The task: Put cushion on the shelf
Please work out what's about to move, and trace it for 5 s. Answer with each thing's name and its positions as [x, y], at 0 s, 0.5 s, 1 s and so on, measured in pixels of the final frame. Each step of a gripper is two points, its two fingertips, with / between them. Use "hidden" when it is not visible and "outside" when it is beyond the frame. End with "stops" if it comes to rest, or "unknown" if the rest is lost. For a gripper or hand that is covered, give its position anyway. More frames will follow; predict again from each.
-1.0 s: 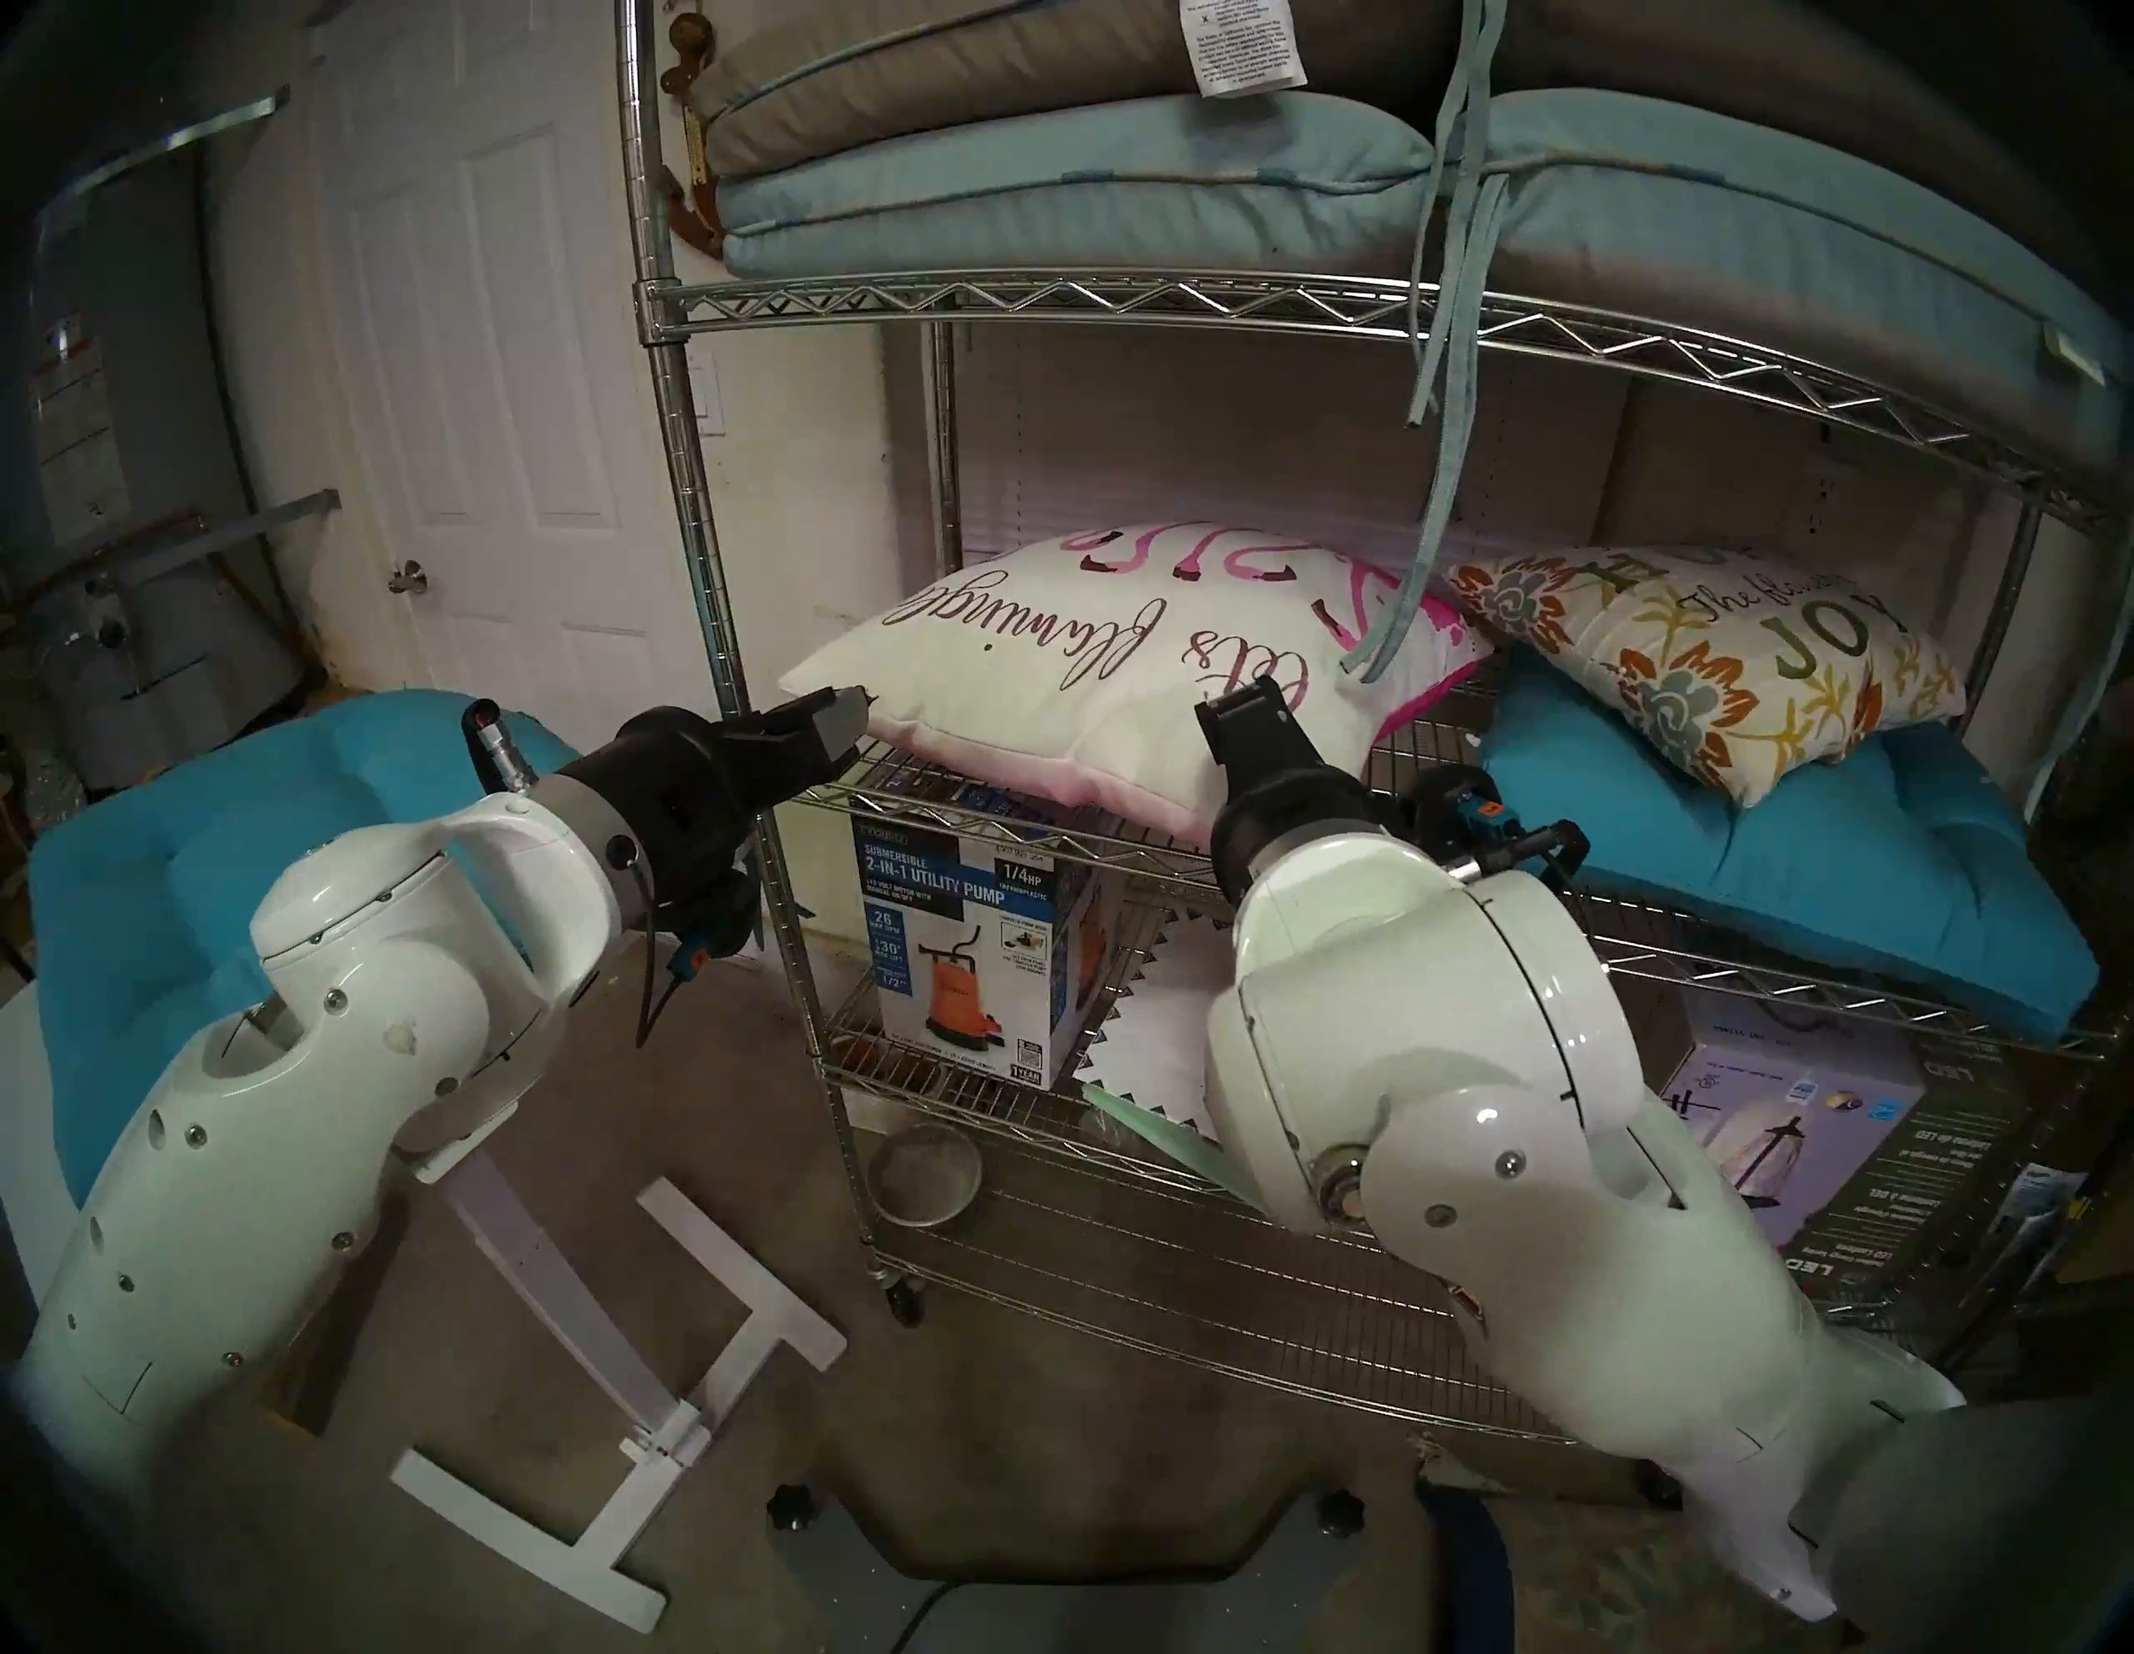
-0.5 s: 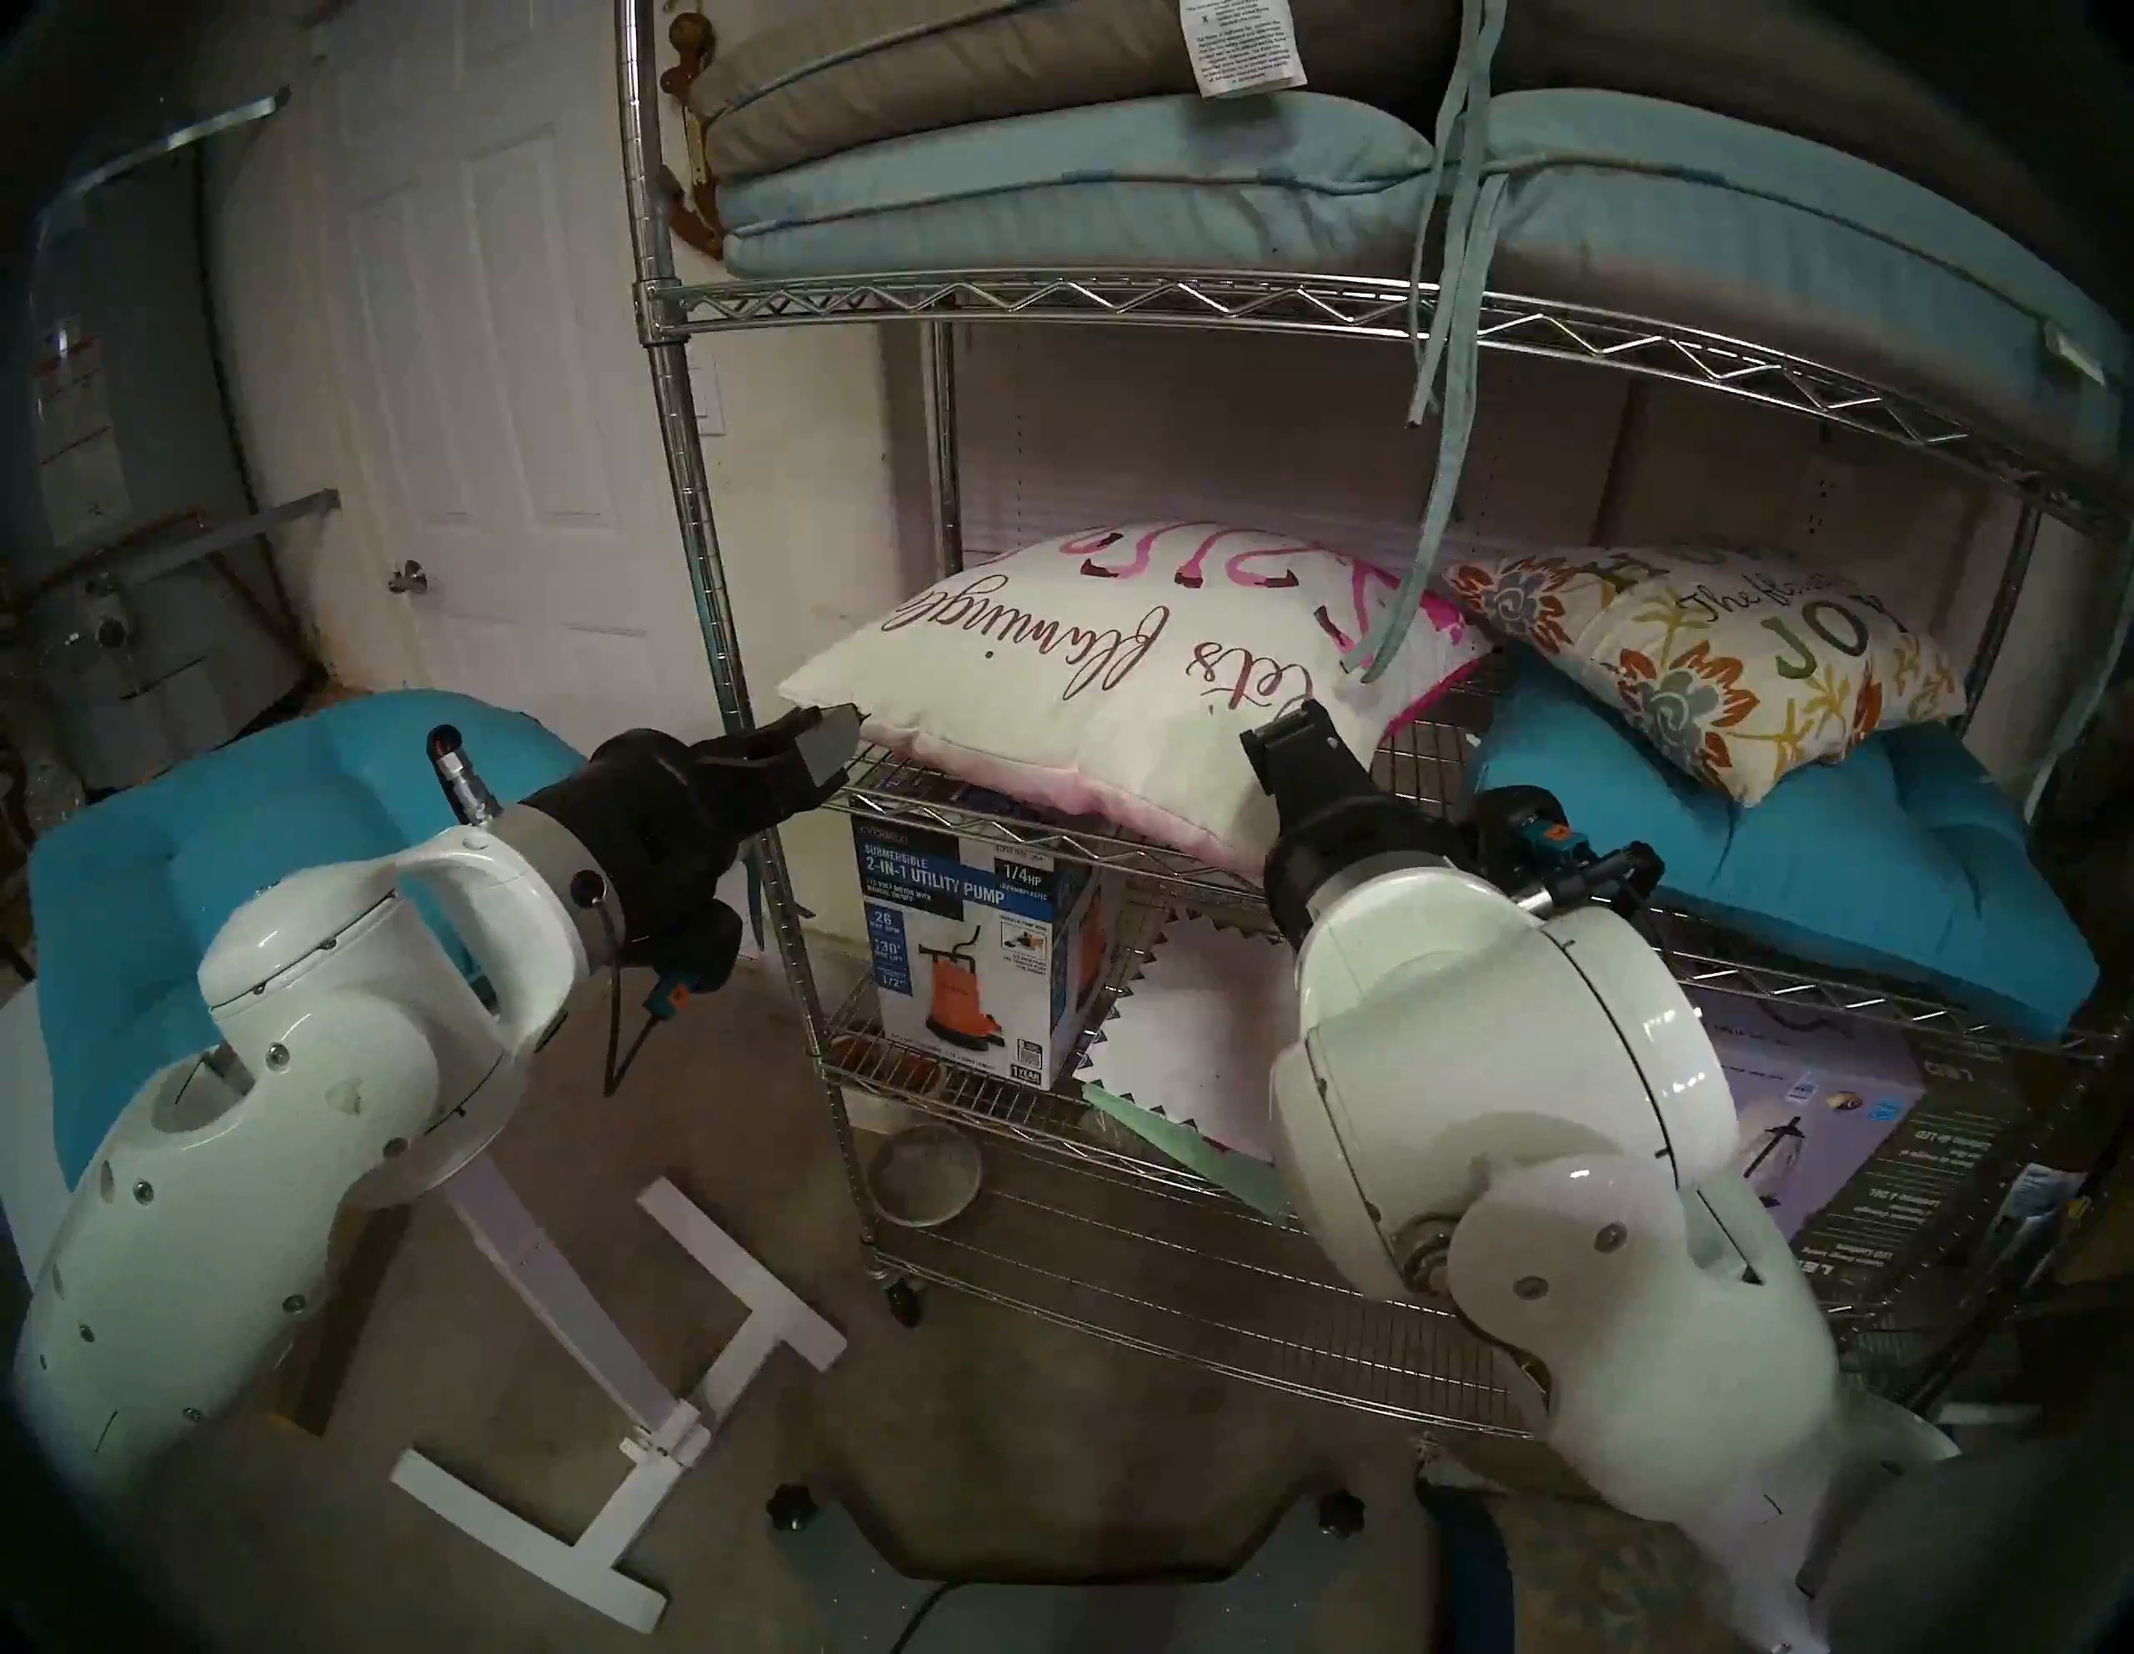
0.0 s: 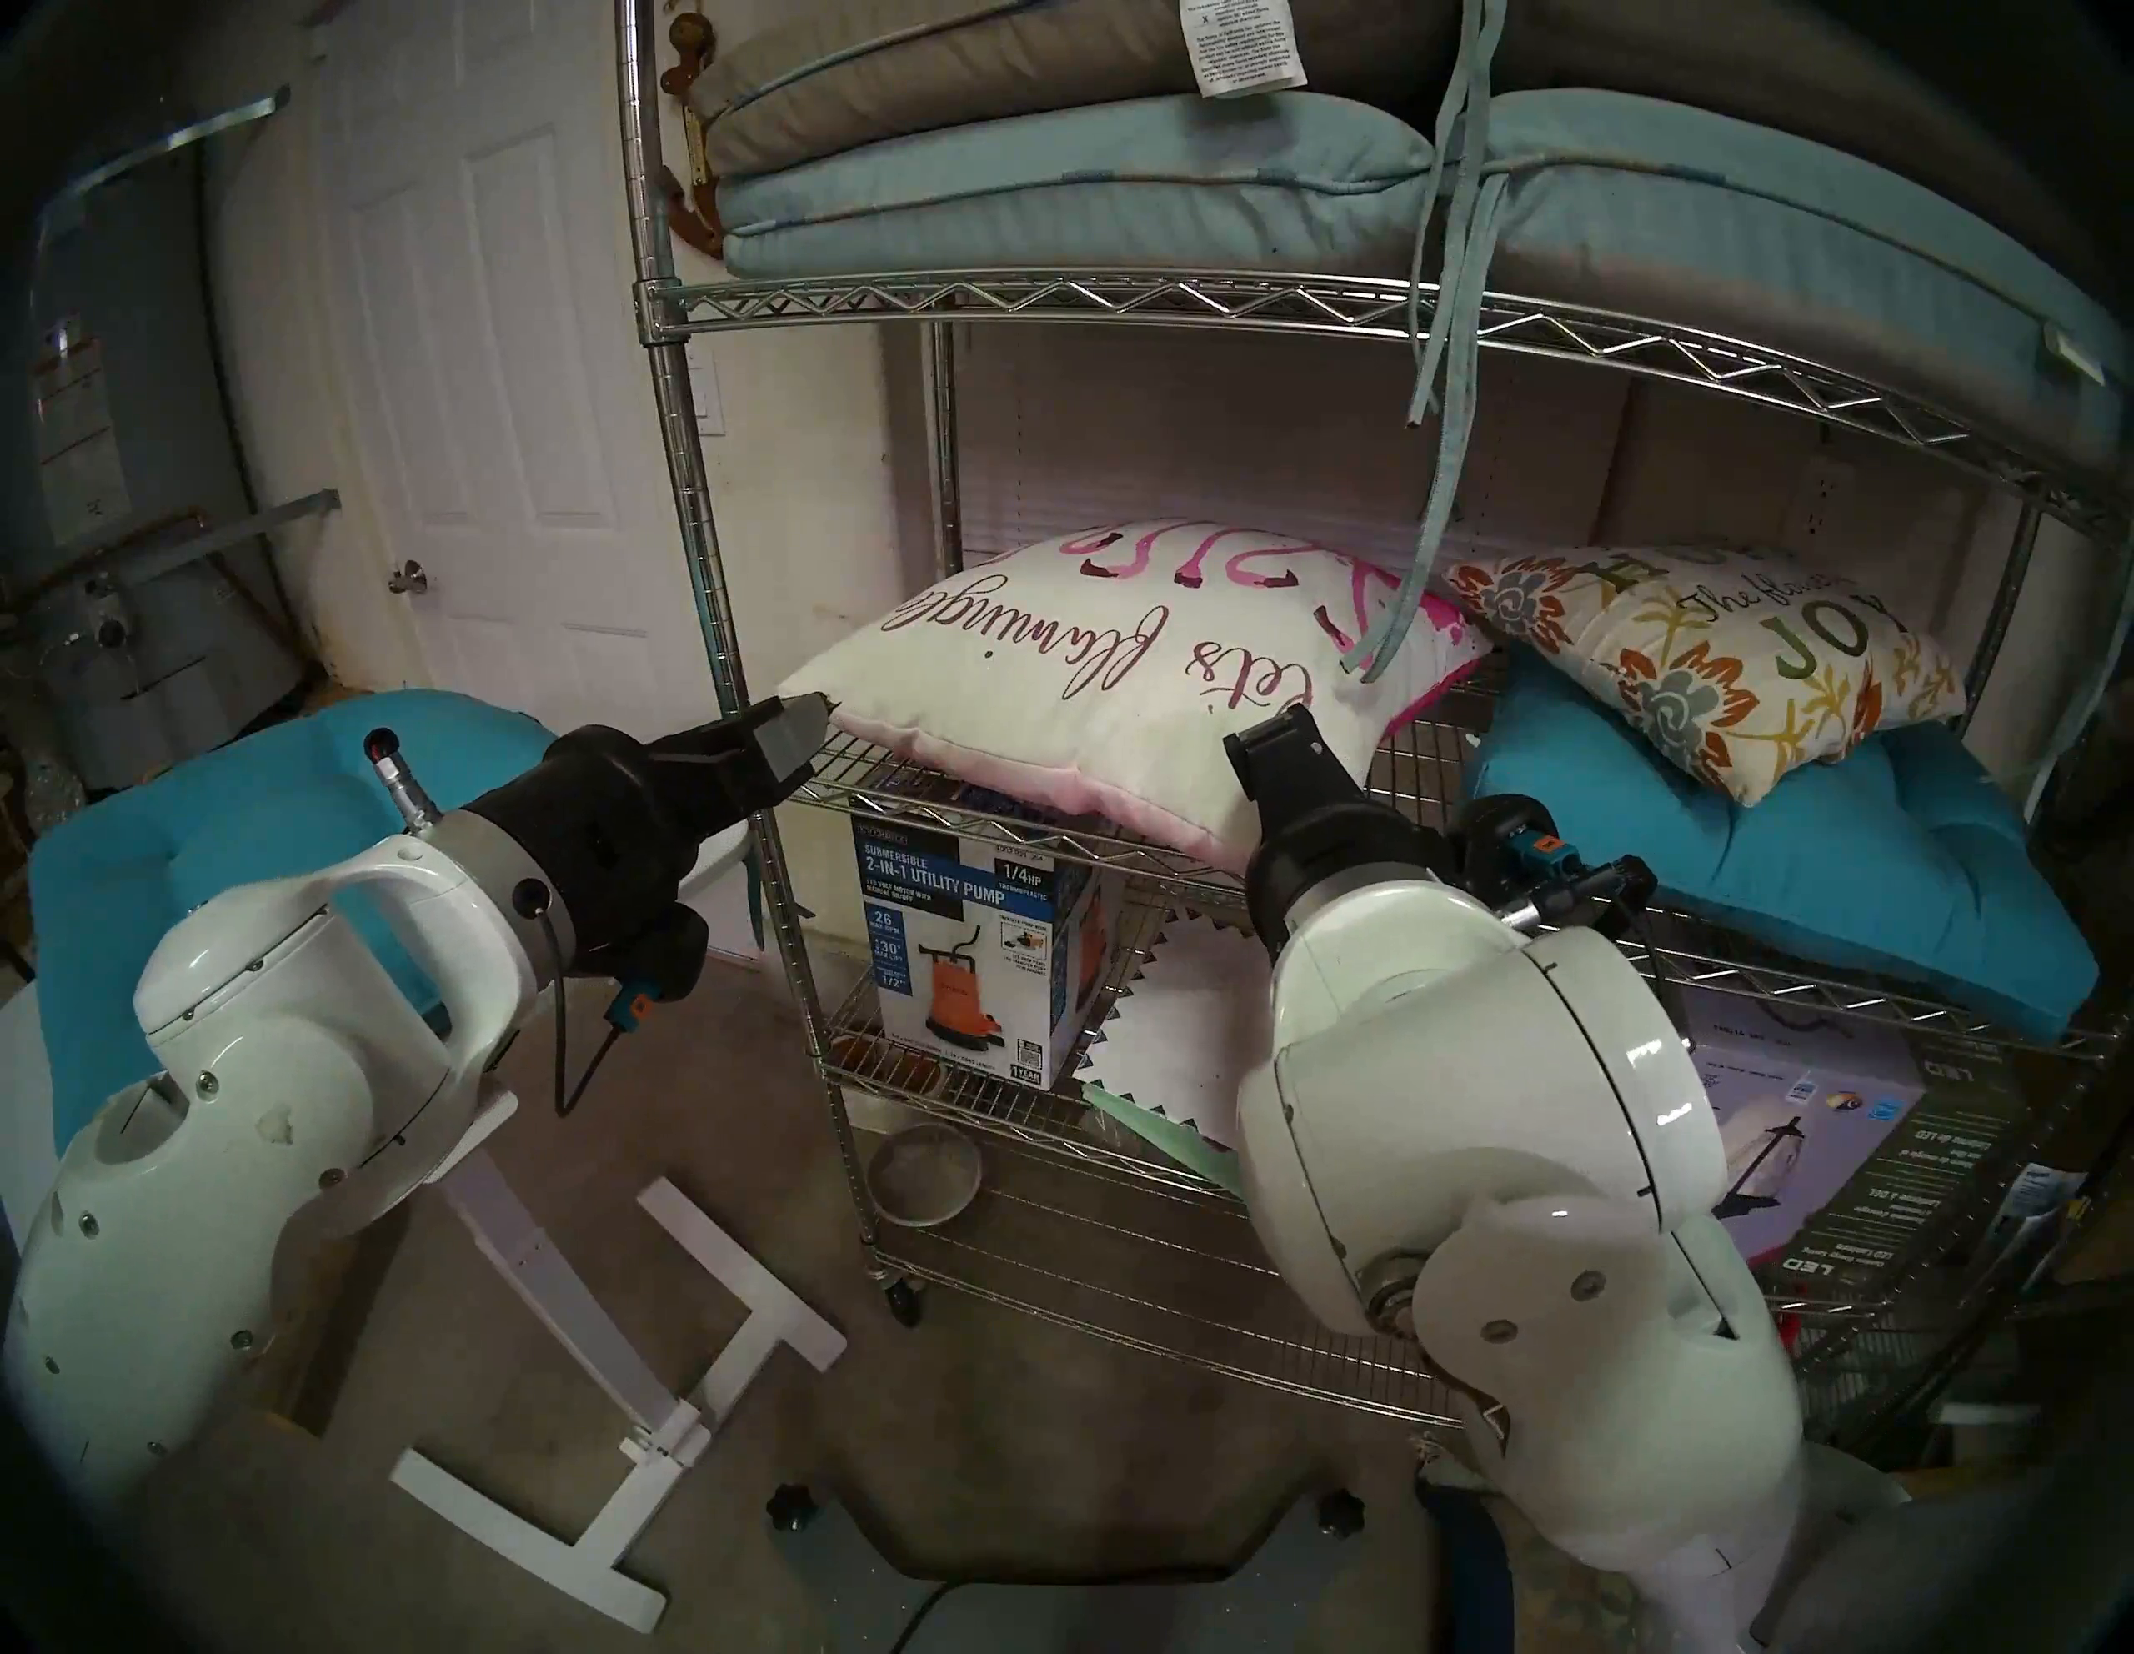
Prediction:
robot's left gripper: [823, 701]/[720, 730] [782, 697]/[685, 733] [747, 680]/[656, 721] [751, 709]/[666, 750] [750, 745]/[670, 783] [733, 765]/[659, 802] [710, 778]/[640, 812] [684, 796]/[620, 824] [663, 817]/[602, 838] [647, 831]/[590, 847] [638, 841]/[583, 854]
robot's right gripper: [1316, 878]/[1260, 754] [1332, 832]/[1280, 702] [1346, 810]/[1292, 677] [1345, 828]/[1288, 696] [1300, 853]/[1238, 726] [1232, 835]/[1228, 829] [1192, 851]/[1189, 847] [1184, 856]/[1182, 851] [1183, 856]/[1181, 852] [1192, 853]/[1190, 849] [1215, 823]/[1213, 819]

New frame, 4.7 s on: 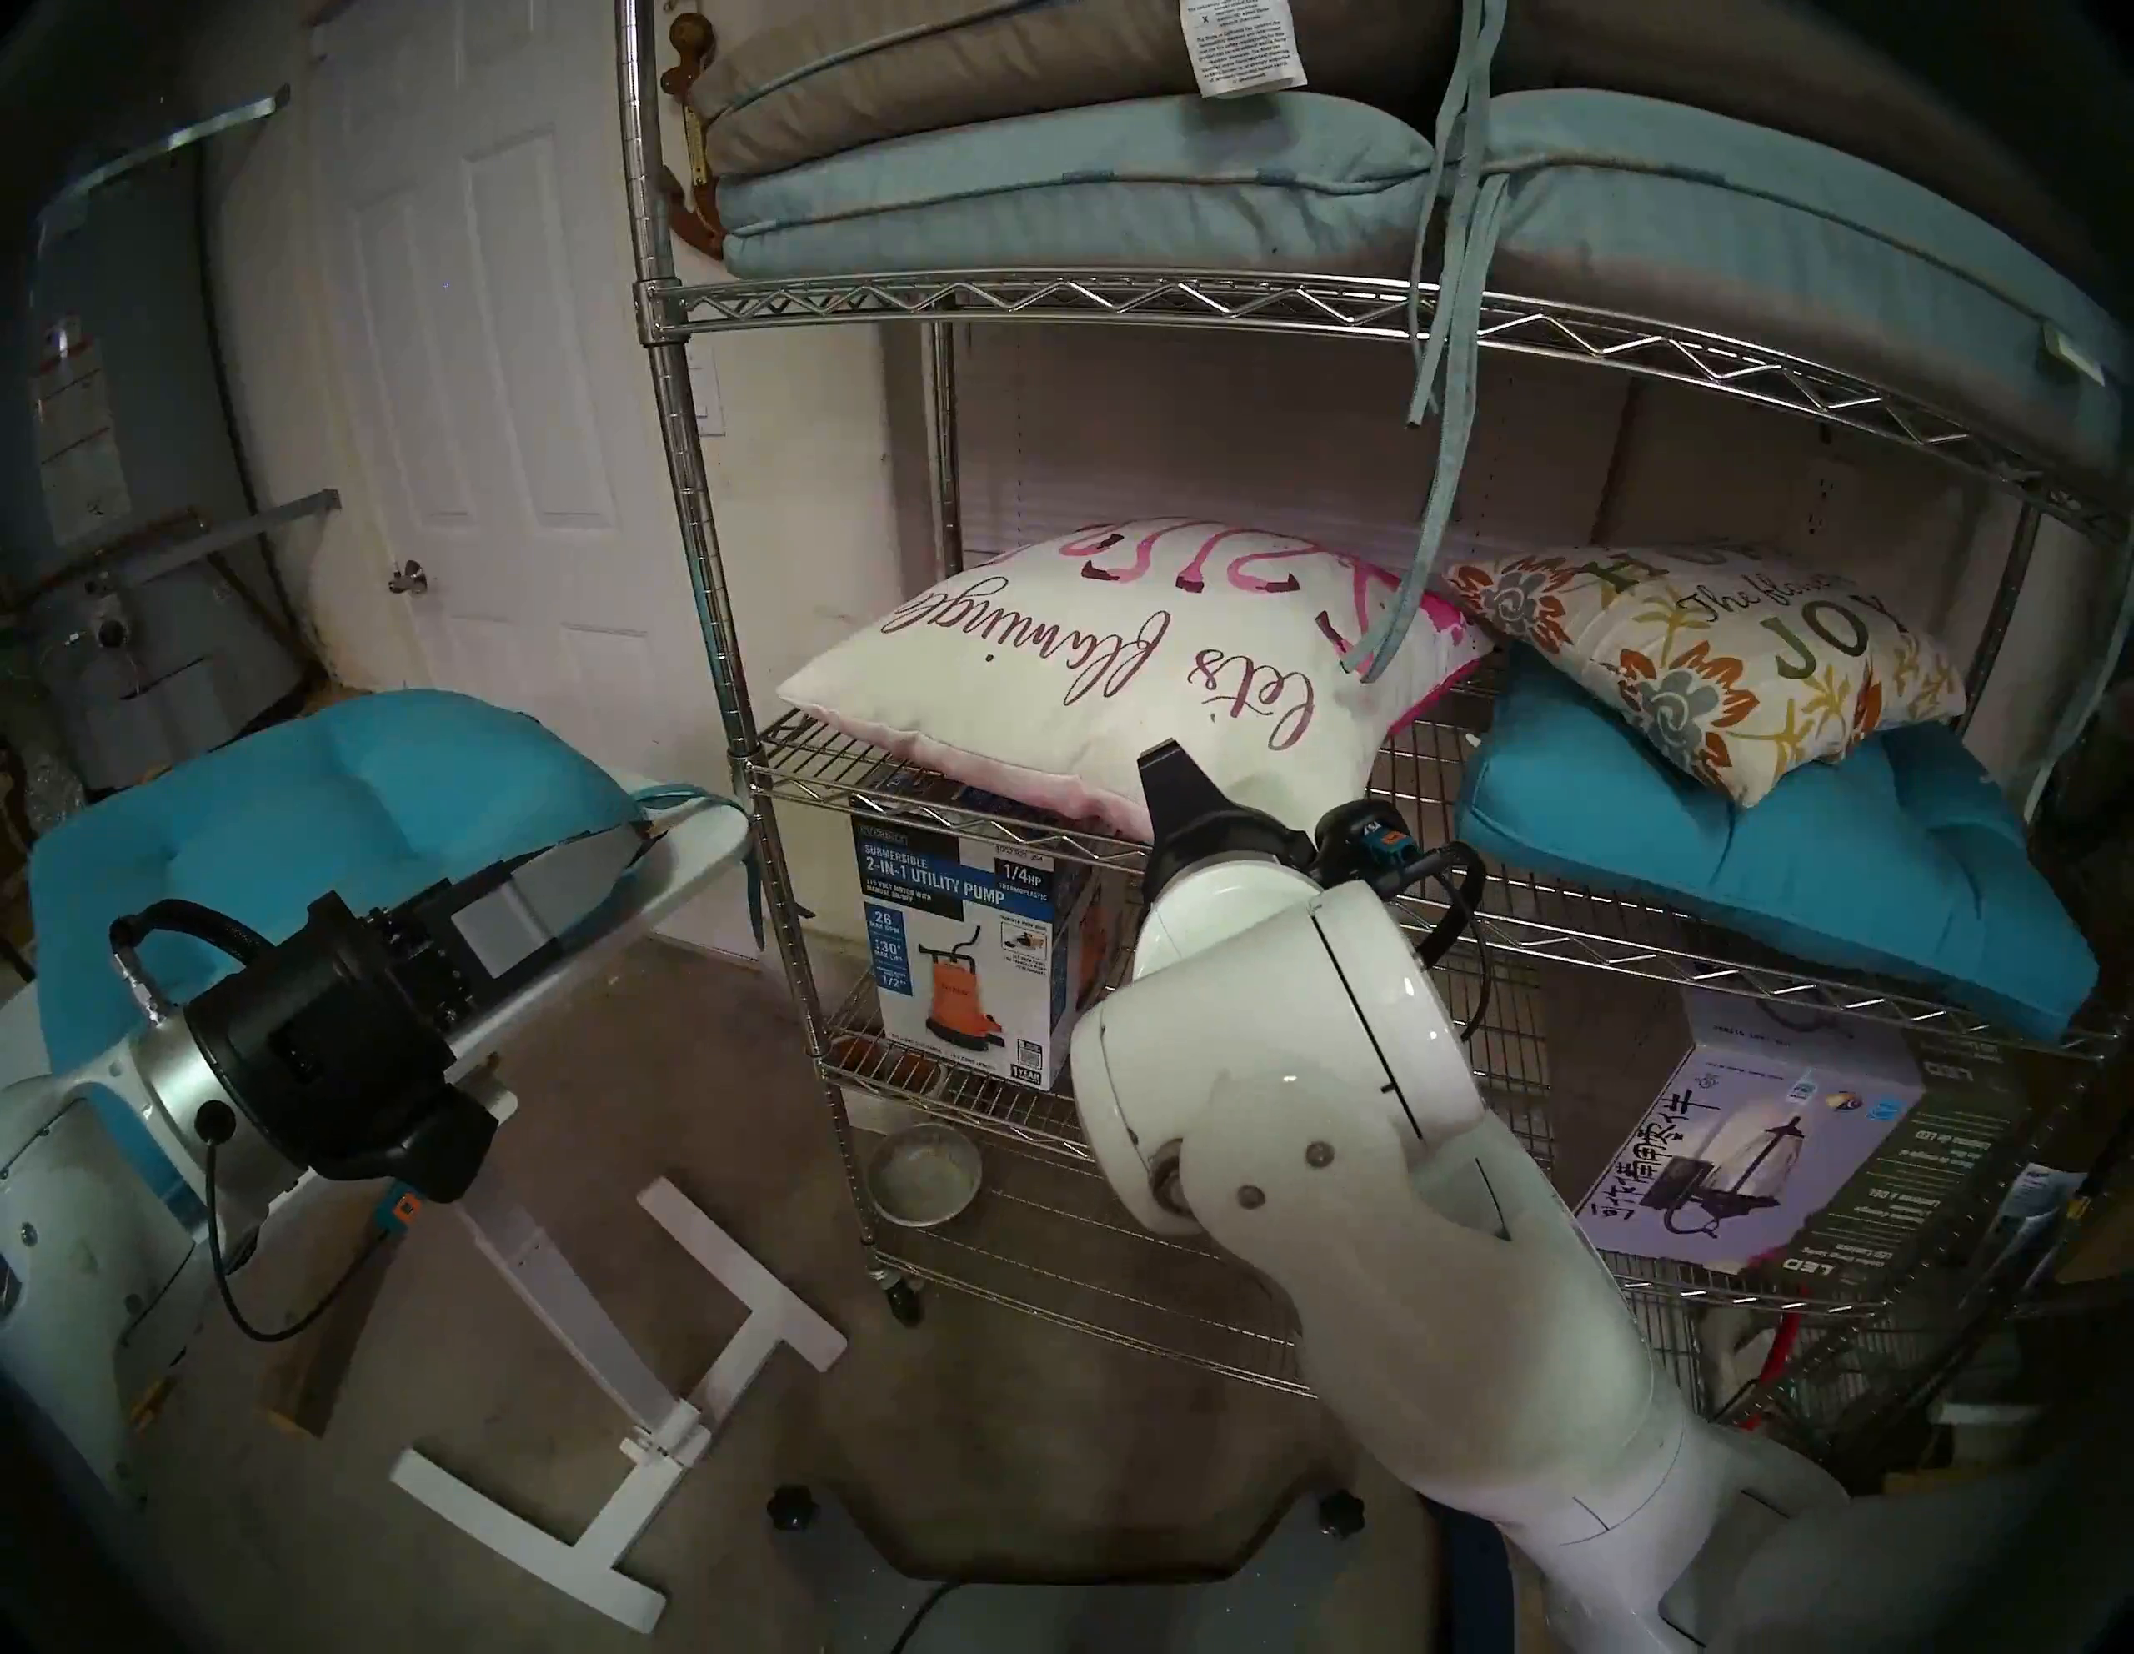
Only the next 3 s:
robot's right gripper: [1203, 840]/[1201, 836] [1211, 816]/[1209, 812] [1207, 810]/[1205, 807] [1218, 785]/[1217, 781] [1203, 761]/[1200, 756] [1211, 766]/[1162, 648] [1219, 751]/[1170, 616]

